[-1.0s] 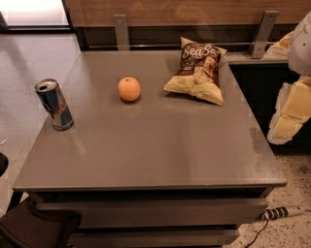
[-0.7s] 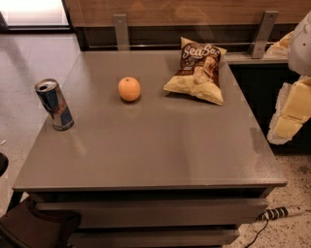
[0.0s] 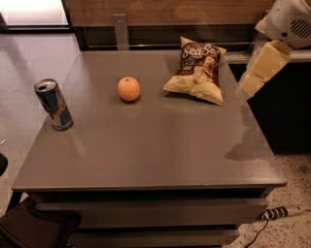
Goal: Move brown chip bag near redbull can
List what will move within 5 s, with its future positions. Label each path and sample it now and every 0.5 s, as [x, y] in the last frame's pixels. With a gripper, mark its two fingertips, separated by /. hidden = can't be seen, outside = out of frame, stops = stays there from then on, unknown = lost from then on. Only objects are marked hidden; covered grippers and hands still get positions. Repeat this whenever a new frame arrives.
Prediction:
robot gripper with yellow fingers: [241, 96]/[257, 28] [207, 56]/[234, 12] [195, 43]/[230, 7] [196, 49]/[241, 22] [191, 52]/[244, 33] [184, 54]/[243, 42] [177, 59]/[234, 55] [172, 67]/[224, 66] [173, 73]/[215, 70] [177, 73]/[209, 71] [179, 72]/[207, 70]

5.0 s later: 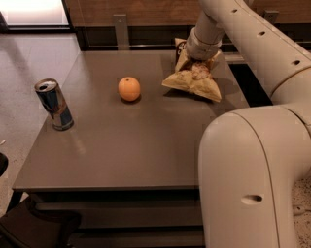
brown chip bag: [195, 70] [196, 69] [199, 67] [216, 58] [233, 48] [243, 42] [237, 42] [191, 63] [153, 90] [138, 109] [132, 122]
robot gripper with yellow fingers: [179, 72]/[207, 70] [181, 71]/[208, 69] [184, 68]/[210, 66] [200, 59]/[227, 55] [216, 49]/[243, 45] [219, 51]/[249, 38] [211, 56]/[240, 38] [178, 79]/[200, 61] [147, 107]/[165, 88] [137, 128]/[155, 102] [132, 135]/[147, 102]

